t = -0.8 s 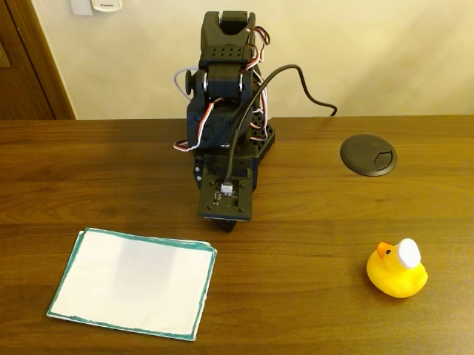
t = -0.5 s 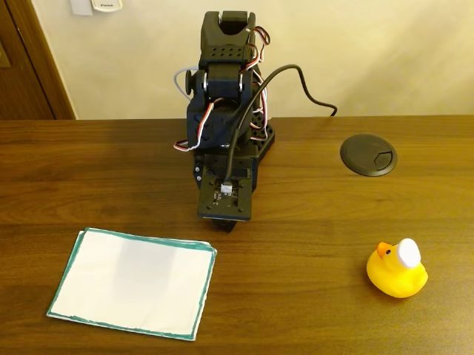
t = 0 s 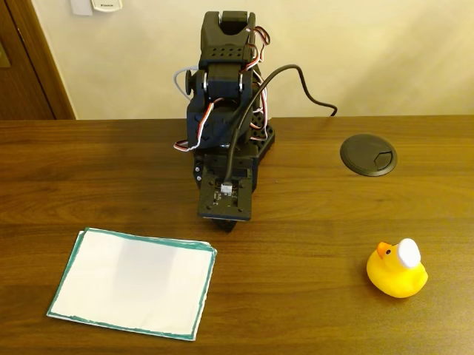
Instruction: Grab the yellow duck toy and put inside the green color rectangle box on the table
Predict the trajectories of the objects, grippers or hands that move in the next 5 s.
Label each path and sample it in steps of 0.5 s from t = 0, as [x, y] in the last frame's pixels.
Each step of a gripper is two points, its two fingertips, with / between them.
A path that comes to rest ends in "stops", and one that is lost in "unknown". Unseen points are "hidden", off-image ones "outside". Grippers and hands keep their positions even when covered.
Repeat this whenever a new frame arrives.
yellow rubber duck: [397, 269] [397, 269] [397, 269] [397, 269] [397, 269] [397, 269] [399, 268] [387, 254] [269, 256] [169, 266] [140, 269]
gripper: [229, 224]/[229, 224] [233, 224]/[233, 224] [245, 217]/[205, 220] [293, 228]/[257, 242] [379, 212]/[353, 236] [425, 227]/[407, 255] [420, 243]/[401, 270] [414, 247]/[409, 253] [296, 262]/[289, 266] [155, 256]/[146, 257] [154, 271]/[141, 273]

